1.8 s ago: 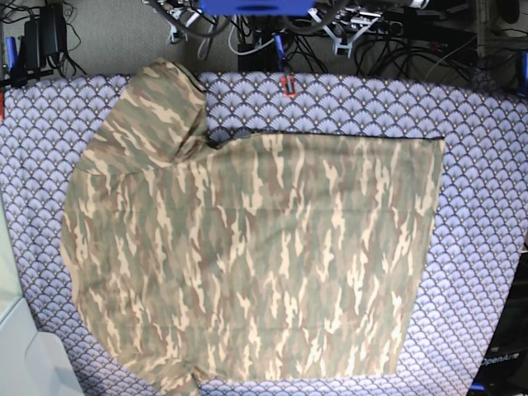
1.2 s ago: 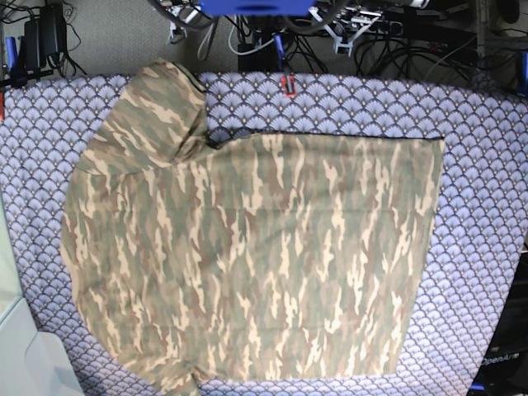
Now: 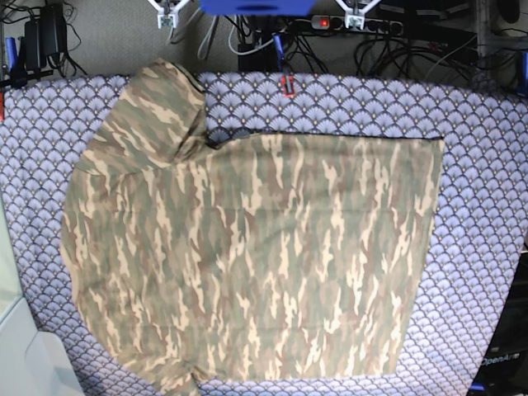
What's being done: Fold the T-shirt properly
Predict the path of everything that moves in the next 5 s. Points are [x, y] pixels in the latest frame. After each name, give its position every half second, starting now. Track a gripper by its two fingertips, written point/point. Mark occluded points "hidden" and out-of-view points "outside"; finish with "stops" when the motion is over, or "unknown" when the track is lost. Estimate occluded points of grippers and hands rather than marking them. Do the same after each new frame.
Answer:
robot's left gripper: outside [351, 36]/[351, 35] [377, 59]/[376, 59] [409, 92]/[408, 92] [433, 97]/[433, 97] [432, 108]/[431, 108] [432, 105]/[431, 105] [432, 102]/[431, 102] [434, 131]/[434, 131] [459, 139]/[458, 139] [471, 154]/[454, 161]
robot's right gripper: [182, 0]/[181, 0] [168, 23]/[166, 23] [153, 47]/[152, 47] [124, 96]/[123, 96] [152, 127]/[144, 129] [107, 104]/[93, 105] [124, 103]/[111, 104] [147, 105]/[139, 105] stops

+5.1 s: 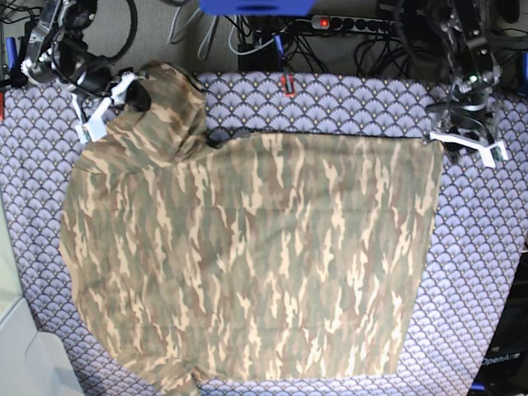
camouflage T-shirt: [241, 243] [241, 243] [241, 243] [243, 238] [246, 234] [248, 230] [250, 223] [251, 219] stops
robot's left gripper: [465, 154]/[450, 161] [457, 149]/[442, 157] [444, 149]/[430, 157] [444, 146]/[430, 154] [418, 154]/[417, 155] [440, 134]/[438, 134] [441, 111]/[439, 111] stops
robot's right gripper: [148, 102]/[142, 103] [146, 103]/[144, 103] [146, 103]/[144, 103] [153, 102]/[152, 103] [153, 102]/[151, 102] [137, 87]/[135, 87] [119, 75]/[117, 75] [129, 79]/[128, 80] [134, 87]/[132, 88] [138, 77]/[137, 77] [137, 77]/[136, 77]

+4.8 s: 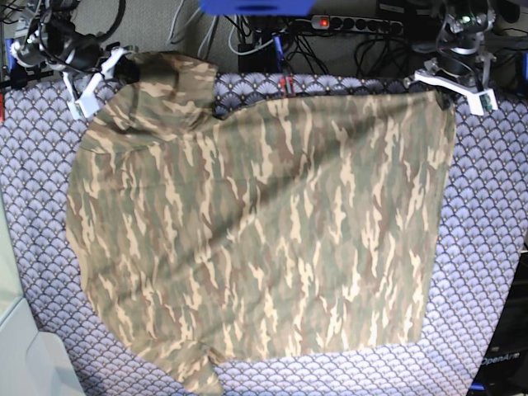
camouflage T-shirt: [252, 218] [252, 218] [252, 218] [252, 218] [252, 218] [252, 218] [252, 217] [251, 225] [250, 241] [252, 266] [252, 274]
robot's left gripper: [443, 107]/[441, 108] [443, 107]/[441, 108] [442, 107]/[440, 108] [442, 107]/[441, 108] [442, 107]/[440, 107] [441, 107]/[440, 108] [445, 115]/[443, 116] [450, 135]/[449, 136] [452, 196]/[451, 196] [457, 224]/[455, 224] [446, 263]/[445, 263]
robot's right gripper: [137, 77]/[136, 77] [136, 78]/[135, 79] [138, 86]/[132, 88] [145, 88]/[130, 91] [150, 96]/[136, 97] [143, 96]/[142, 96] [129, 85]/[128, 85] [122, 116]/[121, 116] [100, 181]/[99, 182] [112, 252]/[111, 252] [113, 284]/[112, 284]

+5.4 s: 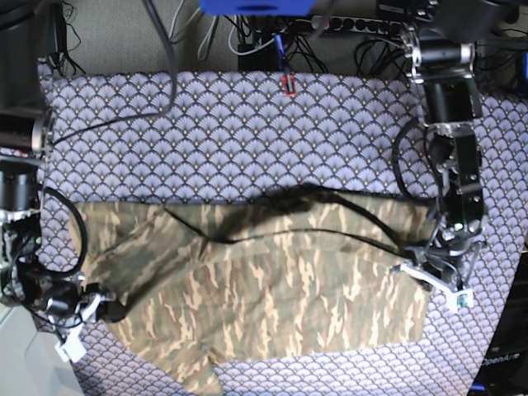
camouflage T-shirt: [252, 279] [252, 280] [252, 281] [252, 281] [252, 281] [252, 281] [252, 281] [252, 281] [252, 281] [253, 281] [256, 262]
robot's left gripper: [425, 285]/[423, 286] [440, 283]/[438, 283] [451, 270]/[425, 277] [455, 229]/[431, 234] [478, 205]/[455, 211] [475, 195]/[452, 201] [474, 192]/[451, 198] [464, 211]/[443, 219] [439, 212]/[417, 218] [429, 215]/[427, 215] [431, 196]/[429, 197]
robot's right gripper: [122, 314]/[121, 314] [127, 317]/[126, 317] [122, 315]/[107, 317] [88, 241]/[71, 244] [94, 212]/[78, 213] [102, 223]/[86, 223] [94, 222]/[93, 222] [99, 216]/[98, 216] [100, 216]/[98, 216] [100, 216]/[98, 216] [83, 205]/[82, 205]

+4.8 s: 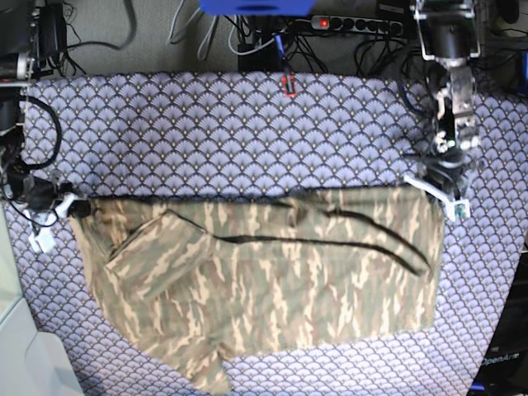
camouflage T-shirt: [256, 271] [257, 243] [260, 207] [261, 204] [262, 201] stops
robot's left gripper: [431, 202]/[428, 202] [448, 183]/[446, 184] [456, 127]/[453, 128] [455, 119]/[452, 119] [468, 118]/[440, 121] [478, 167]/[448, 170] [459, 145]/[430, 150] [486, 146]/[458, 154] [497, 149]/[469, 157] [499, 171]/[471, 180] [496, 169]/[469, 178]
robot's right gripper: [90, 213]/[89, 213] [65, 178]/[63, 179] [66, 141]/[65, 142] [75, 128]/[74, 128] [81, 118]/[66, 123] [11, 155]/outside [99, 255]/[82, 262] [132, 264]/[114, 274] [139, 286]/[116, 293] [129, 283]/[105, 285] [139, 266]/[115, 267]

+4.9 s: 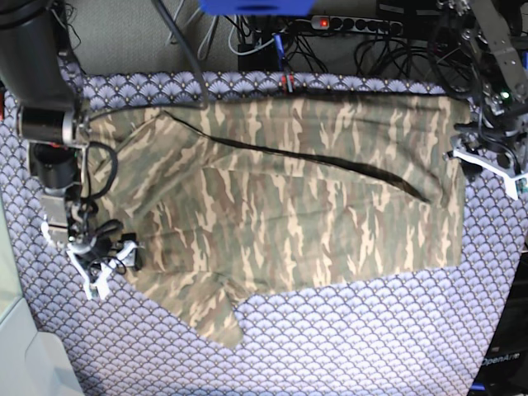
camouflage T-shirt: [263, 199] [263, 199] [263, 199] [263, 199] [263, 199] [263, 199] [263, 199] [262, 199] [260, 192] [257, 174] [254, 157]
robot's left gripper: [496, 168]/[468, 177] [496, 169]/[469, 178] [484, 200]/[460, 211] [483, 237]/[460, 249] [467, 243]/[443, 251] [465, 244]/[441, 250] [447, 248]/[430, 252] [433, 244]/[432, 244] [431, 256]/[430, 256] [457, 218]/[456, 219] [459, 198]/[458, 199]
robot's right gripper: [139, 267]/[115, 269] [136, 264]/[112, 266] [125, 263]/[123, 263] [123, 263]/[121, 263] [121, 263]/[120, 263] [121, 262]/[120, 262] [120, 262]/[119, 262] [117, 262]/[115, 262] [106, 273]/[104, 274] [85, 219]/[83, 219] [51, 177]/[49, 178]

